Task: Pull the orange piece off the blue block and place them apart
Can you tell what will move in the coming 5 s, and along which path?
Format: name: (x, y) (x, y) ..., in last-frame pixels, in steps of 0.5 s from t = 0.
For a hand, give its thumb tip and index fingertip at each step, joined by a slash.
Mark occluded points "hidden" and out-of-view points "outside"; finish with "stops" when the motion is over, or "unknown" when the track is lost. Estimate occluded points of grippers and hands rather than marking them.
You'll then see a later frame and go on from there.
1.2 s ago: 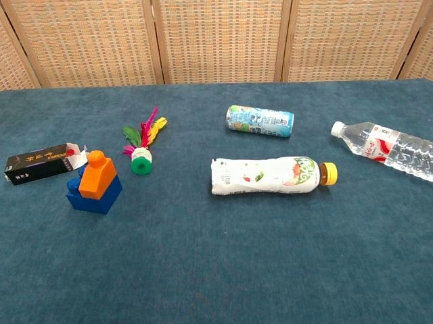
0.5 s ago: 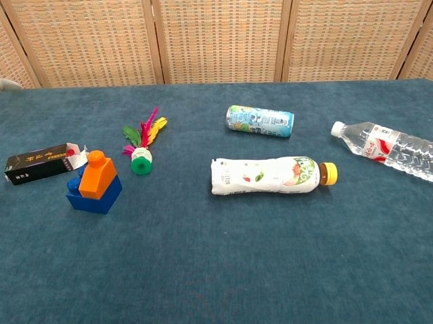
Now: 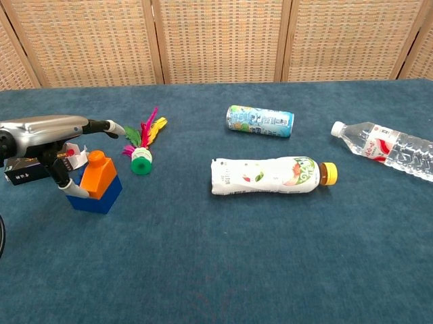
orange toy block: (97, 176) (101, 174) (98, 169) (94, 137) (130, 106) (178, 79) (233, 60) (272, 53) (268, 60) (263, 64) (259, 63)
blue toy block: (94, 190) (96, 189) (98, 187) (106, 156) (153, 120) (209, 86) (267, 63) (310, 55) (305, 61) (299, 64) (297, 60)
left robot hand: (88, 195)/(124, 133) (96, 193)/(123, 150) (97, 188)/(112, 155) (97, 152)/(103, 124) (135, 114)/(135, 92) (185, 81)/(180, 64) (240, 58)/(232, 46) (282, 47)/(270, 38) (278, 54)/(266, 46) (271, 59)/(260, 51) (268, 58)/(257, 51)
right robot hand: outside outside outside outside outside outside outside (370, 91)/(324, 0) (335, 94)/(289, 10) (320, 91)/(284, 23) (319, 82)/(293, 31)

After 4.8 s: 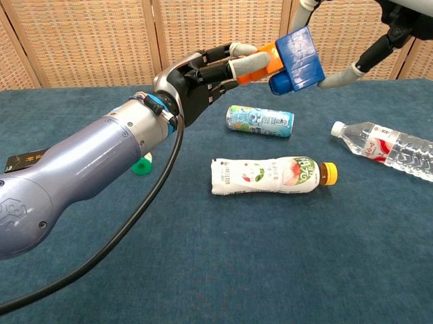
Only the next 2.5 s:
orange toy block: (260, 63) (258, 63) (212, 61) (134, 72) (131, 112) (128, 131)
blue toy block: (298, 61) (296, 58) (332, 46) (369, 97) (382, 163) (385, 189)
left robot hand: (269, 58)/(258, 51) (267, 57)/(255, 51) (221, 53)/(211, 47) (139, 76)/(137, 58) (99, 115)/(108, 59) outside
right robot hand: (319, 85)/(292, 33) (319, 78)/(293, 28) (358, 67)/(335, 15) (398, 111)/(366, 65) (396, 134)/(348, 62) outside

